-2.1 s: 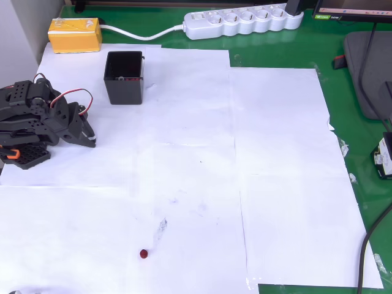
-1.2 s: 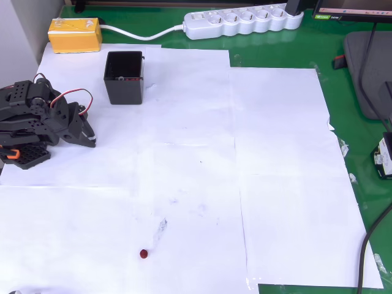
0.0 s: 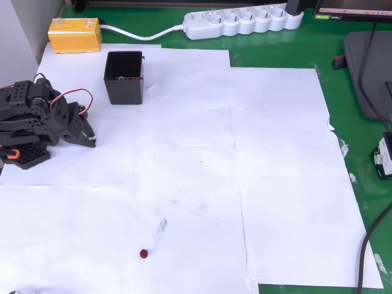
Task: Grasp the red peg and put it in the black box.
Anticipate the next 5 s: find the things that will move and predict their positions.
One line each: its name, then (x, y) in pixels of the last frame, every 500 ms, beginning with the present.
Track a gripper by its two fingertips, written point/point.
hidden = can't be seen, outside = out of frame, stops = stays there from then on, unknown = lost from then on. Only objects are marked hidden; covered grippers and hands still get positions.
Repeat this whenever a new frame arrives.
black robot gripper: (94, 146)/(95, 141) (94, 146)/(95, 141) (94, 146)/(95, 141) (94, 146)/(95, 141) (94, 146)/(95, 141) (105, 148)/(106, 143) (132, 152)/(132, 148) (143, 160)/(143, 155) (148, 169)/(148, 164) (142, 188)/(149, 174) (130, 213)/(147, 188)

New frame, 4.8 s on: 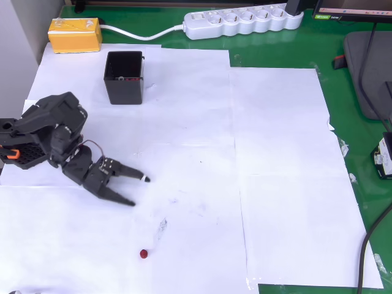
red peg: (144, 254) (144, 254) (144, 254) (144, 254) (144, 253) (145, 252) (146, 251) (146, 251) (146, 250) (147, 246) (155, 217)
black robot gripper: (134, 205)/(149, 180) (123, 225)/(144, 200) (127, 241)/(149, 215) (131, 255)/(154, 229) (135, 263)/(159, 237) (139, 259)/(162, 233) (143, 256)/(165, 230) (143, 256)/(162, 233) (143, 255)/(150, 247) (144, 251)/(152, 243) (151, 222)/(158, 214)

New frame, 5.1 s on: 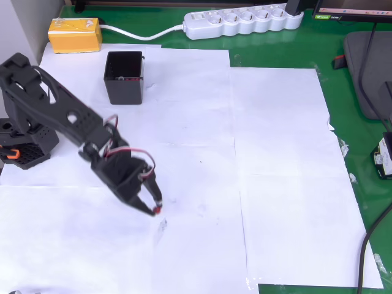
red peg: (157, 210) (130, 144) (134, 92) (122, 61) hidden hidden hidden hidden hidden hidden hidden
black robot gripper: (153, 214)/(160, 206) (126, 149)/(132, 141) (129, 97)/(134, 89) (118, 67)/(121, 58) (119, 67)/(122, 52) (117, 75)/(120, 62) (110, 113)/(112, 106) (104, 135)/(105, 130) (98, 145)/(99, 140) (96, 145)/(96, 140) (96, 145)/(96, 140)

